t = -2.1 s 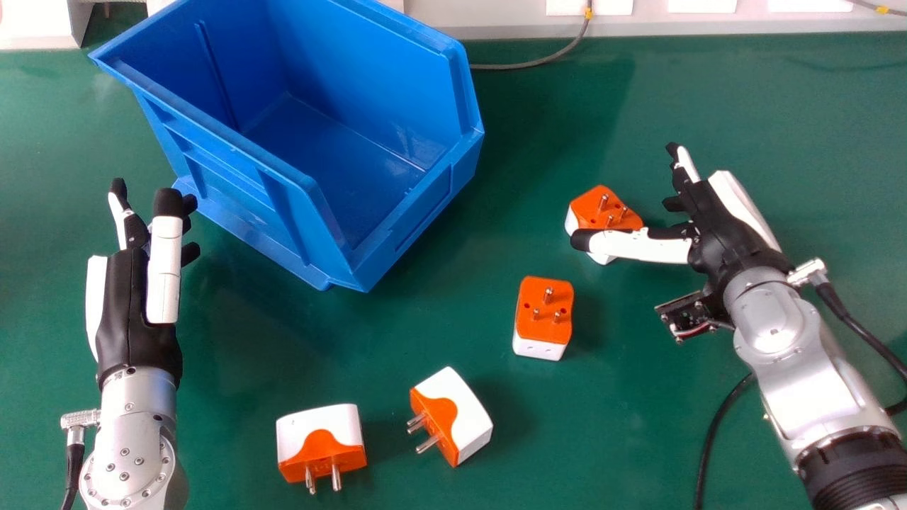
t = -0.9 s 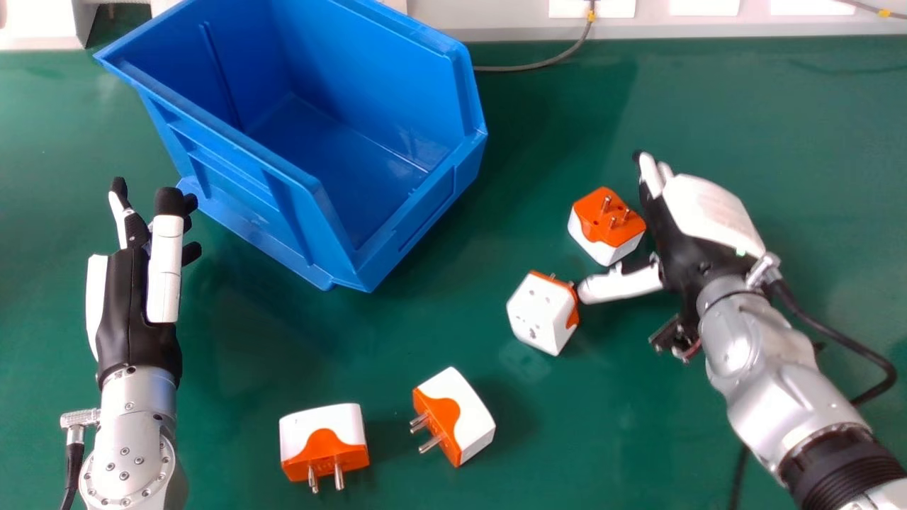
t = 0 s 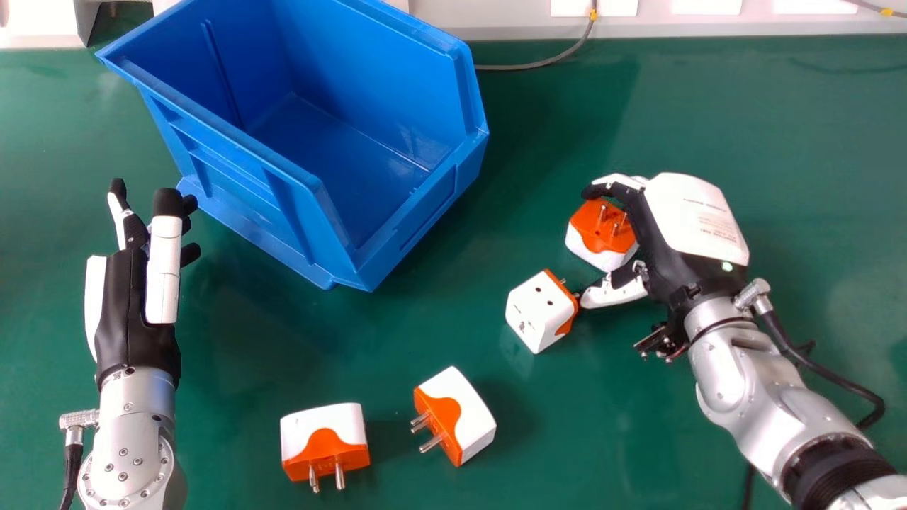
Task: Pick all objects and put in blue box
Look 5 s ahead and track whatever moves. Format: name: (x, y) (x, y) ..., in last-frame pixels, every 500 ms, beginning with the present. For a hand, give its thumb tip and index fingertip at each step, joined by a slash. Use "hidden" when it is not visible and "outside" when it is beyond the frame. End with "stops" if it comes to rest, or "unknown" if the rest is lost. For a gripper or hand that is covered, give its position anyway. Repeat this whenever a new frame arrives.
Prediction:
orange and white plug adapter: (601, 235) (588, 244) (582, 246) (577, 224) (566, 200) (554, 203) (523, 193) (466, 156) (408, 118) (394, 119) (391, 126)
left robot hand: (169, 194)/(119, 184) (169, 194)/(119, 184) (169, 194)/(119, 184) (169, 195)/(120, 185) (170, 195)/(120, 186) (172, 197)/(123, 188) (177, 195)/(128, 188) (186, 188)/(135, 182) (195, 180)/(143, 176) stops
right robot hand: (572, 299)/(588, 193) (578, 283)/(591, 203) (571, 283)/(584, 211) (563, 263)/(584, 189) (551, 247)/(581, 167) (542, 253)/(569, 169) (517, 245)/(535, 157) (468, 208)/(469, 118) (418, 172)/(403, 79) (410, 168)/(378, 83) (408, 173)/(372, 92)

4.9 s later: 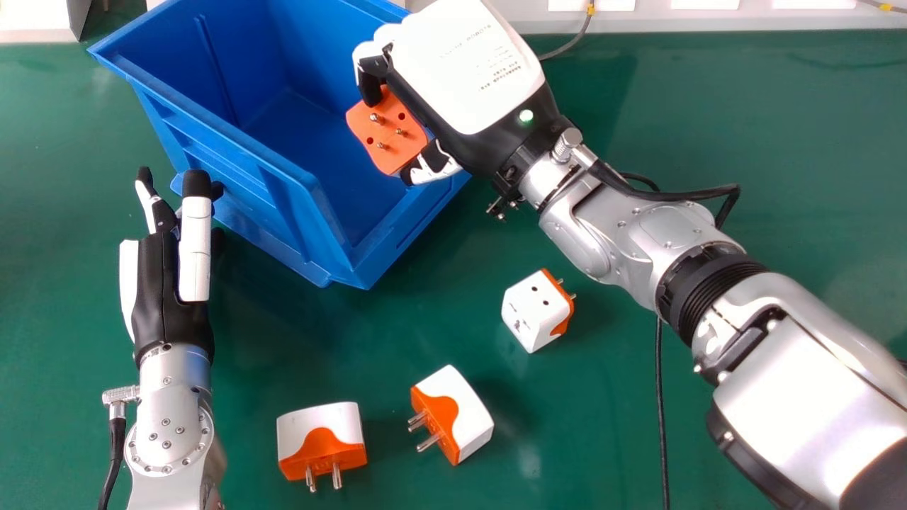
orange and white plug adapter: (388, 129) (401, 115) (325, 107) (279, 102) stops
orange and white plug adapter: (539, 310) (539, 310) (539, 310) (538, 310) (535, 310) (530, 306) (529, 302) (517, 317) (517, 317) (523, 301) (531, 263)
left robot hand: (197, 176)/(145, 173) (196, 176)/(145, 171) (197, 175)/(146, 171) (196, 176)/(145, 173) (190, 182)/(141, 176) (180, 186)/(130, 177) stops
right robot hand: (405, 177)/(371, 96) (421, 157)/(377, 72) (416, 155)/(394, 27) (432, 214)/(415, 54) (477, 367)/(442, 187) (485, 407)/(448, 228) (502, 392)/(466, 229) (509, 384)/(469, 251) (509, 375)/(486, 287) (511, 351)/(497, 269) (509, 306)/(509, 225)

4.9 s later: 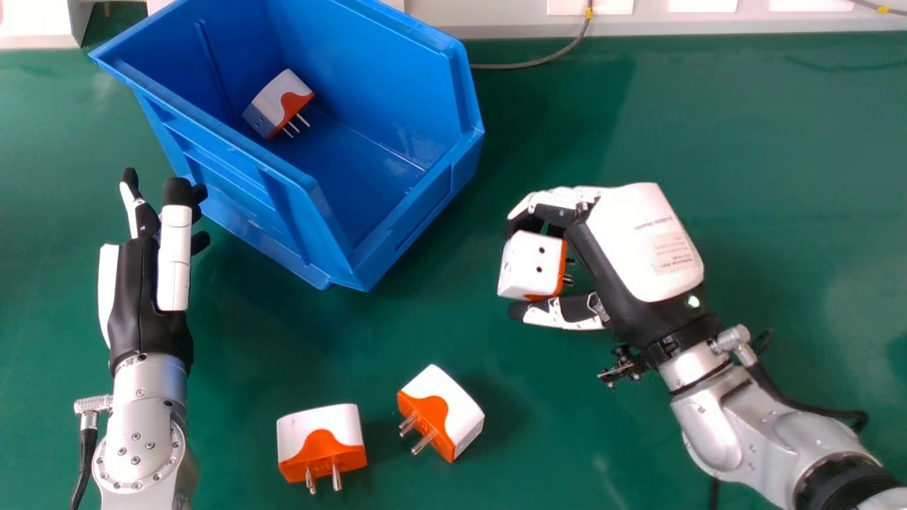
orange and white plug adapter: (533, 266) (522, 249) (514, 256) (434, 180) (380, 142) (378, 125) (371, 128) (303, 144) (276, 150) stops
left robot hand: (176, 183)/(130, 174) (179, 184)/(133, 174) (181, 186)/(133, 180) (187, 176)/(138, 173) (191, 171)/(142, 169) (191, 169)/(142, 168) (191, 169)/(143, 167) (191, 169)/(143, 167) (190, 169)/(141, 168) (190, 174)/(141, 171) (187, 177)/(139, 172)
right robot hand: (513, 310)/(512, 229) (495, 290)/(499, 208) (485, 297)/(489, 215) (418, 226)/(400, 141) (385, 193)/(347, 108) (387, 176)/(347, 87) (398, 174)/(351, 74) (387, 172)/(323, 21) (409, 240)/(412, 15) (453, 413)/(443, 155) (470, 500)/(410, 268)

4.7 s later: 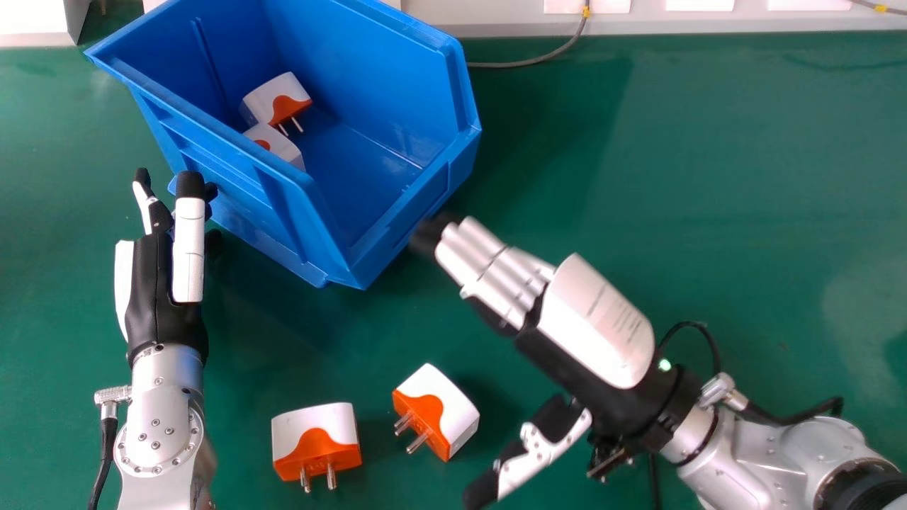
orange and white plug adapter: (439, 411) (439, 411) (439, 411) (439, 411) (450, 415) (467, 422) (469, 398) (466, 341) (471, 326) (440, 217) (407, 135)
right robot hand: (471, 497)/(419, 241) (470, 501)/(404, 286) (468, 505)/(389, 331) (467, 509)/(378, 371) (469, 498)/(399, 388) (476, 483)/(426, 395) (469, 458)/(431, 368) (447, 396)/(434, 302) (452, 378)/(442, 286) (418, 272)/(409, 173) (393, 194)/(373, 93)

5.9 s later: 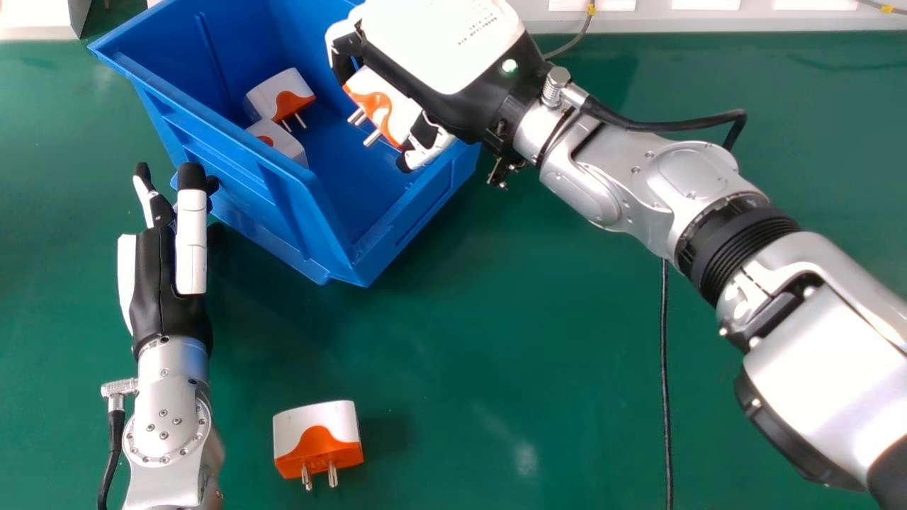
orange and white plug adapter: (276, 150) (276, 150) (255, 153) stops
orange and white plug adapter: (384, 103) (404, 99) (323, 125) (323, 135) stops
orange and white plug adapter: (320, 443) (320, 443) (320, 443) (320, 443) (320, 443) (320, 443) (320, 443) (319, 443) (317, 448) (323, 469) (338, 466)
right robot hand: (402, 164)/(344, 75) (427, 153)/(359, 62) (401, 153)/(305, 0) (397, 287)/(384, 78) (421, 480)/(397, 259) (431, 509)/(311, 358) (393, 509)/(254, 366) (360, 509)/(239, 381) (368, 509)/(239, 450) (353, 509)/(259, 465) (340, 496)/(277, 443)

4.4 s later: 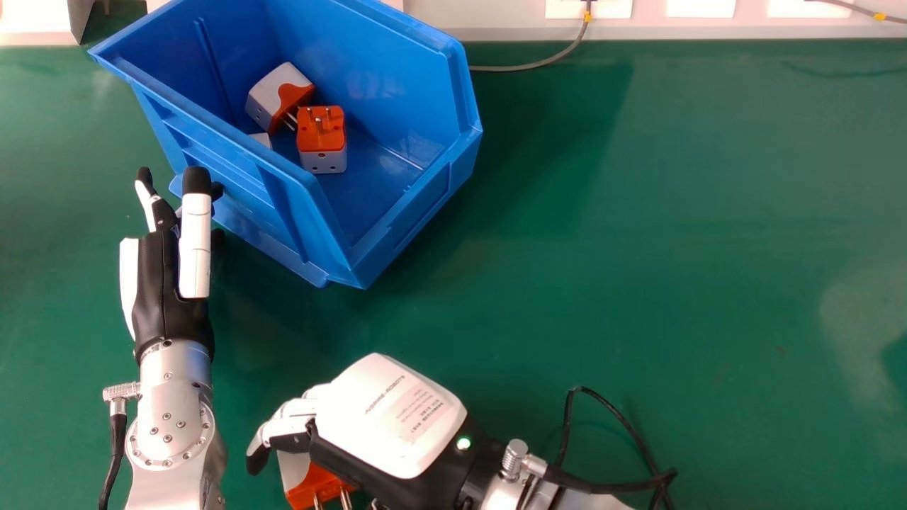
orange and white plug adapter: (319, 468) (336, 471) (346, 450) (350, 442) (349, 442) (350, 442) (351, 442) (353, 440) (340, 451) (323, 467) (315, 476)
right robot hand: (354, 509)/(254, 465) (345, 503)/(275, 454) (324, 468)/(285, 400) (313, 433)/(291, 354) (316, 441)/(293, 368) (321, 455)/(287, 383) (323, 456)/(267, 352) (324, 453)/(268, 353) (348, 471)/(281, 366) (377, 495)/(295, 378) (395, 509)/(303, 391)

